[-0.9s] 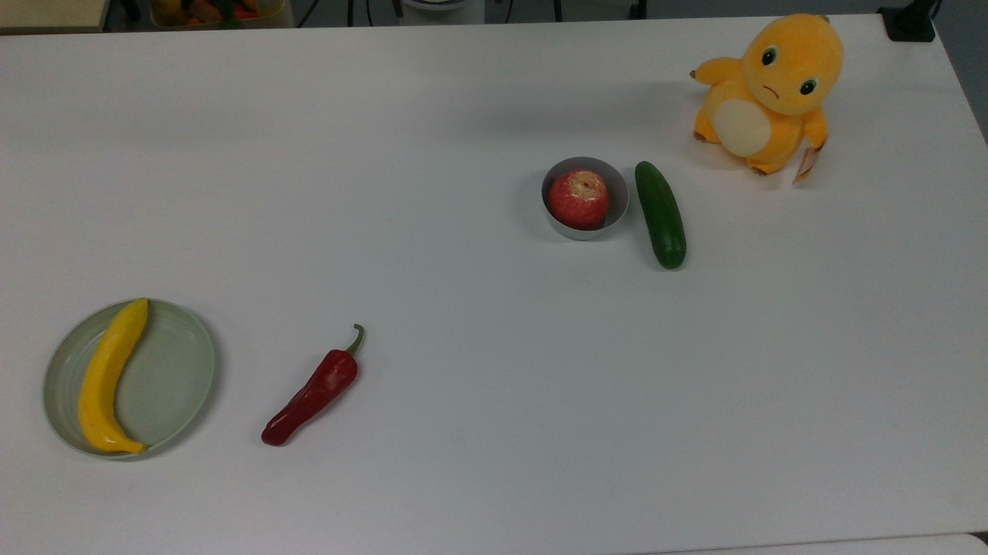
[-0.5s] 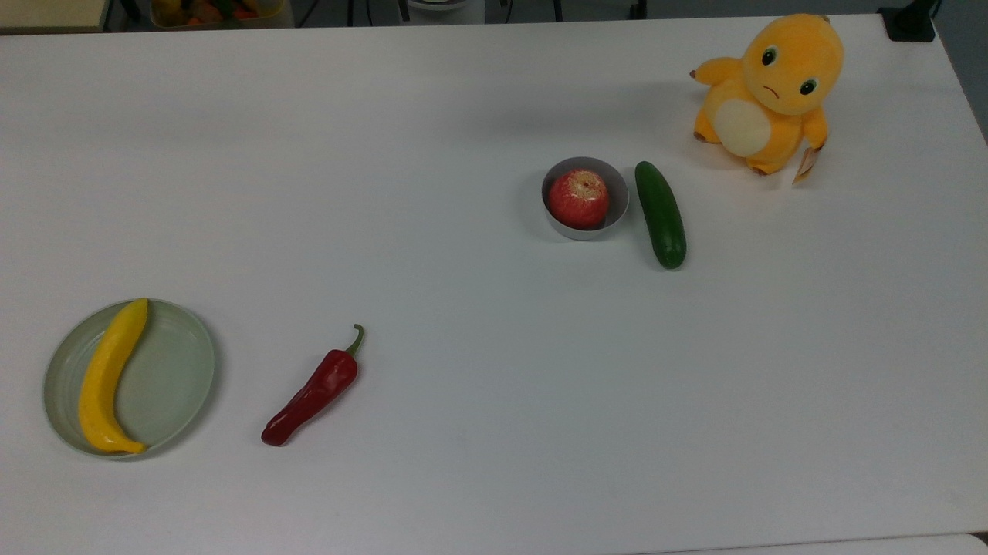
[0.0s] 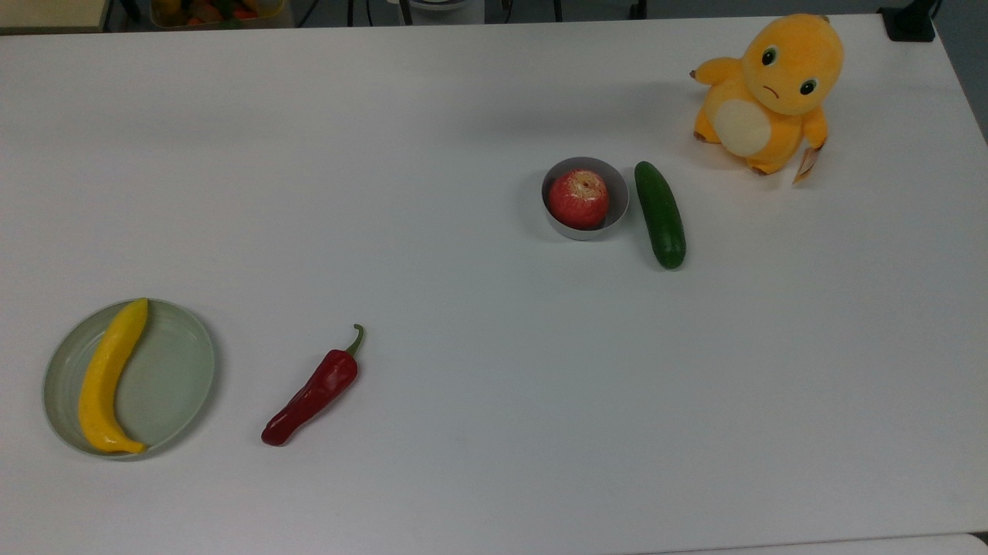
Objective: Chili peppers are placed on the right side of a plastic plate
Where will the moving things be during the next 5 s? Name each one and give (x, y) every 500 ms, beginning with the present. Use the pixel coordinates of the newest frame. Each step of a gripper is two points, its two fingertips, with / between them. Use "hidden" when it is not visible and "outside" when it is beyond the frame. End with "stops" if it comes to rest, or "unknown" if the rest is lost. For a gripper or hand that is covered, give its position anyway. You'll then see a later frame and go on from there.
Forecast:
red chili pepper: (316, 393) (316, 393) (316, 393) (316, 393) (316, 393) (316, 393) (316, 393) (316, 396) (316, 396) (291, 391) (164, 362)
gripper: (412, 20)/(499, 7) (393, 77)/(480, 68) (339, 171)/(426, 170) (274, 274)/(358, 283) (256, 348)/(335, 360) (273, 375)/(347, 386) (282, 381)/(350, 390) (308, 392)/(338, 395) (308, 392)/(337, 395) (286, 387)/(317, 391) (163, 349)/(197, 357)

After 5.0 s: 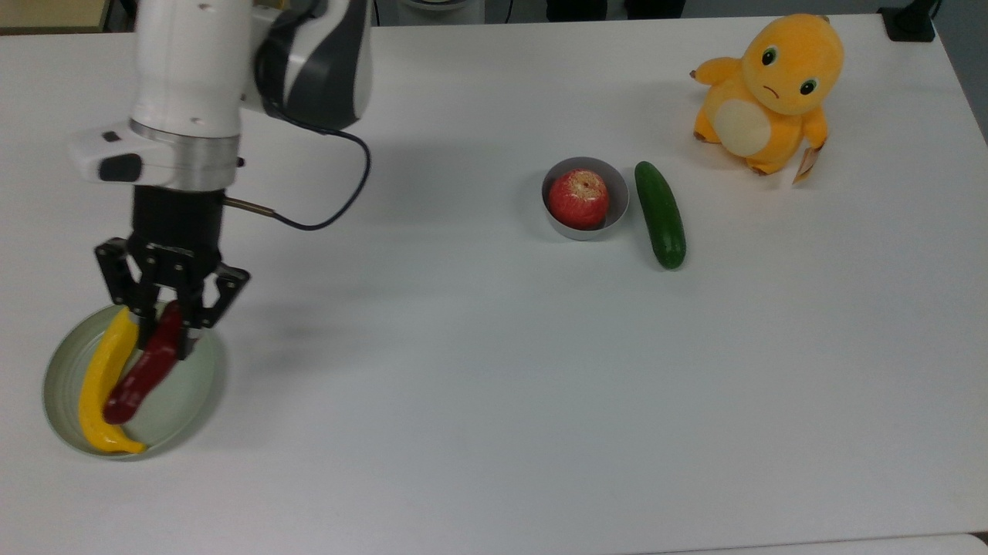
red chili pepper: (151, 359) (55, 339) (21, 342) (24, 343) (33, 351) stops
gripper: (151, 346)/(185, 355) (54, 321)/(88, 329) (9, 330)/(44, 336) (12, 333)/(46, 336) (20, 342)/(55, 344) outside/(66, 339) outside/(19, 319) outside (36, 98)/(131, 117) (234, 35)/(324, 47) outside

